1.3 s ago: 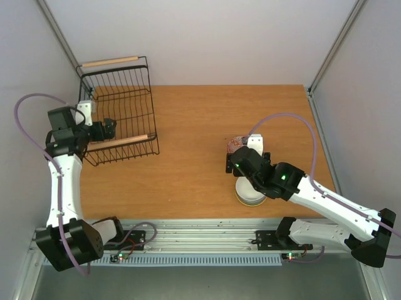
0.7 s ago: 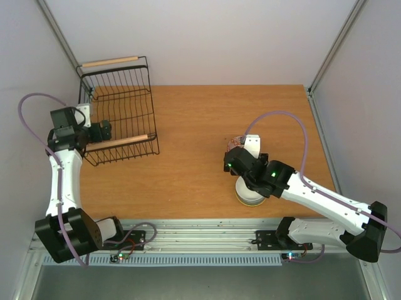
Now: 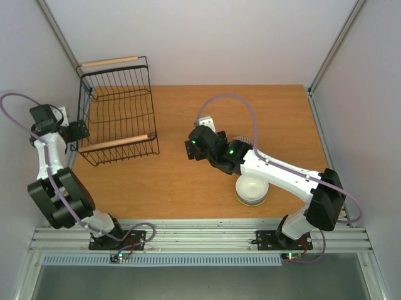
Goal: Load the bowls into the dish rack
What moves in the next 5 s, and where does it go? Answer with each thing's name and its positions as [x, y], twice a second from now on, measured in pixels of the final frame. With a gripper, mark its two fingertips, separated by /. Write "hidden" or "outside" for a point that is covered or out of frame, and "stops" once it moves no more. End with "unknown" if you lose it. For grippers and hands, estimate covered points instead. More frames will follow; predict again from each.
black wire dish rack with wooden handles: [118, 113] [124, 112] [130, 110] [138, 109] [158, 111] [175, 112] [175, 112] [175, 112] [176, 114] [177, 120] [179, 131]
robot's left gripper: [64, 134]/[87, 128] [67, 120]/[88, 114] [87, 109]/[106, 106] [104, 106]/[123, 105] [136, 114]/[153, 119] [120, 112]/[141, 115] [105, 117]/[126, 118] [104, 118]/[125, 118] stops
robot's right gripper: [183, 145]/[204, 130] [181, 148]/[202, 134] [187, 157]/[208, 145] [195, 159]/[216, 149] [199, 161]/[221, 151] [200, 143]/[221, 132] [199, 116]/[205, 112] [207, 103]/[210, 101] [209, 117]/[211, 116] [196, 135]/[198, 133] [194, 151]/[195, 149]

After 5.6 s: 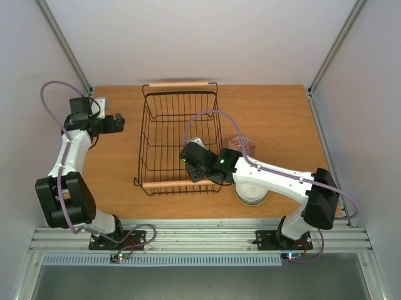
blue zigzag bowl with red patterned interior: [241, 149] [241, 149] [241, 149] [241, 148] [239, 145] [234, 138] [214, 113] [189, 114] [177, 113] [170, 115] [170, 119]
robot's left gripper: [103, 122]/[124, 120] [101, 118]/[124, 118] [101, 118]/[123, 119] [101, 119]/[124, 119] [100, 119]/[123, 119] [101, 116]/[124, 117] [119, 87]/[138, 91] [142, 102]/[159, 104] [149, 110]/[164, 112] [152, 110]/[166, 113] [161, 116]/[161, 116]
robot's right gripper: [184, 166]/[187, 163] [221, 115]/[247, 104] [246, 128]/[255, 126] [245, 140]/[253, 138] [245, 137]/[246, 137] [251, 132]/[252, 132] [246, 91]/[246, 91] [193, 104]/[193, 104] [180, 98]/[181, 98] [173, 101]/[174, 101] [169, 108]/[174, 104]

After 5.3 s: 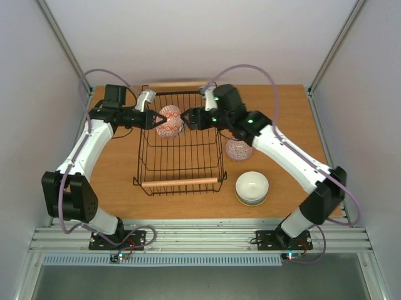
blue zigzag bowl with red patterned interior: [170, 121] [164, 117] [165, 118] [166, 118] [169, 117] [174, 117] hidden hidden hidden hidden [199, 131]
robot's left gripper: [166, 119]/[166, 119] [163, 116]/[163, 116] [164, 116]/[164, 116] [164, 116]/[164, 116] [163, 115]/[164, 115] [156, 113]/[165, 115] [139, 107]/[155, 110] stops
robot's right gripper: [177, 115]/[191, 103] [176, 127]/[185, 114] [173, 127]/[180, 114] [167, 126]/[174, 113] [166, 123]/[170, 115] [168, 122]/[176, 113] [175, 116]/[187, 105] [182, 118]/[191, 105] [187, 126]/[194, 113] [192, 131]/[197, 118] [186, 134]/[195, 115]

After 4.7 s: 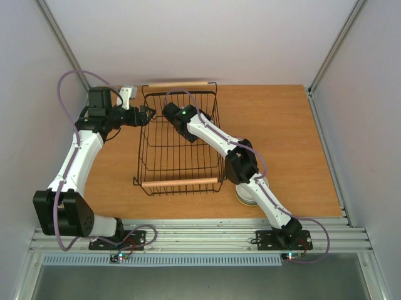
dotted bowl with pink patterned interior: hidden hidden [239, 149] [239, 149] [240, 149] [243, 149] [238, 148] [238, 148] [236, 148] [248, 124] [219, 122]
robot's right gripper: [191, 133]/[198, 115] [181, 133]/[190, 113] [202, 105]/[218, 93] [236, 131]/[249, 127] [236, 143]/[247, 141] [238, 146]/[248, 145] [240, 139]/[250, 137] [239, 145]/[248, 143] [241, 144]/[242, 144] [256, 122]/[257, 122] [222, 109]/[223, 109]

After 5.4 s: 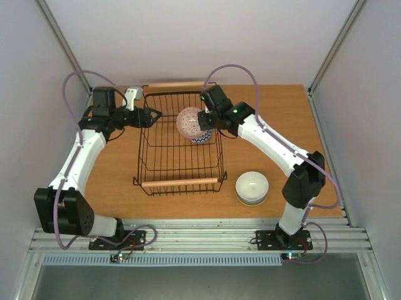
dotted bowl with pink patterned interior: [192, 122] [175, 118] [163, 117] [160, 120] [162, 121] [159, 118] [159, 116] [166, 119] hidden hidden hidden
robot's left gripper: [147, 110]/[162, 114] [148, 111]/[162, 114] [153, 112]/[157, 113] [154, 115]/[155, 115] [159, 117]/[160, 117] [158, 115]/[158, 115] [158, 112]/[159, 112] [152, 111]/[159, 112] [136, 105]/[150, 108] stops
robot's right gripper: [197, 114]/[197, 113] [179, 107]/[180, 107] [165, 107]/[165, 106] [160, 112]/[172, 101] [164, 120]/[176, 107] [161, 124]/[169, 112] [160, 123]/[165, 113] [163, 127]/[169, 117] [161, 118]/[172, 105] [163, 130]/[170, 116] [165, 132]/[167, 118]

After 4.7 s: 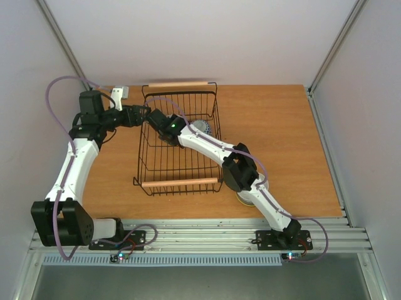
plain white bowl: [252, 186] [252, 186] [252, 186] [252, 186] [252, 186] [252, 185] [251, 182] [250, 180] [254, 177] [241, 149] [214, 127]
robot's left gripper: [136, 107]/[150, 109] [137, 108]/[151, 110] [137, 108]/[151, 110] [137, 106]/[151, 109] [137, 104]/[150, 107] [137, 106]/[151, 108] [139, 107]/[152, 109] [139, 108]/[153, 110] [139, 108]/[153, 110] [141, 109]/[154, 111] [158, 115]/[170, 119]
robot's right gripper: [164, 132]/[169, 117] [165, 131]/[166, 117] [161, 137]/[164, 116] [159, 142]/[165, 120] [197, 111]/[215, 95] [242, 125]/[251, 122] [254, 164]/[261, 163] [257, 176]/[258, 176] [262, 173]/[262, 173] [260, 144]/[260, 144] [222, 113]/[222, 113]

